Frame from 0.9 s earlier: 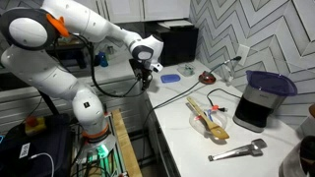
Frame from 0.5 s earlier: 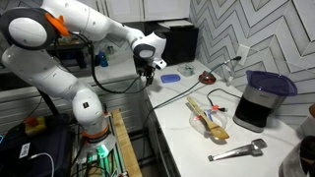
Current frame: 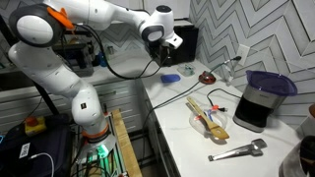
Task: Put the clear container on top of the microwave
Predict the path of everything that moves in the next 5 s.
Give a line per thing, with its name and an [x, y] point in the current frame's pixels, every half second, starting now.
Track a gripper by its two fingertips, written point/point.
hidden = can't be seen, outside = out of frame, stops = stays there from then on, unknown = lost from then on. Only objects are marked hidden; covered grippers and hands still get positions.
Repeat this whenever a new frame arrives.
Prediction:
clear container: [186, 70] [186, 70] [186, 70] [186, 70] [186, 70] [187, 71] [190, 56] [186, 32] [174, 26] [167, 22] [165, 20]
gripper: [170, 66]/[168, 57] [188, 69]/[186, 61] [191, 72]/[189, 64] [190, 71]/[187, 64] [192, 74]/[189, 69] [191, 74]/[190, 72] [192, 61]/[191, 60] [190, 35]/[189, 34] [173, 23]/[172, 23] [174, 23]/[172, 22] [171, 23]/[170, 22]

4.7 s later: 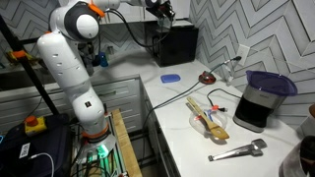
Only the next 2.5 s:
clear container: [166, 21] [163, 20] [161, 19] [161, 24] stops
gripper: [173, 21]/[172, 20] [169, 19]/[168, 18] [168, 20]/[167, 19] [170, 23]/[169, 23] [167, 28]/[166, 27] [169, 27]/[168, 26]

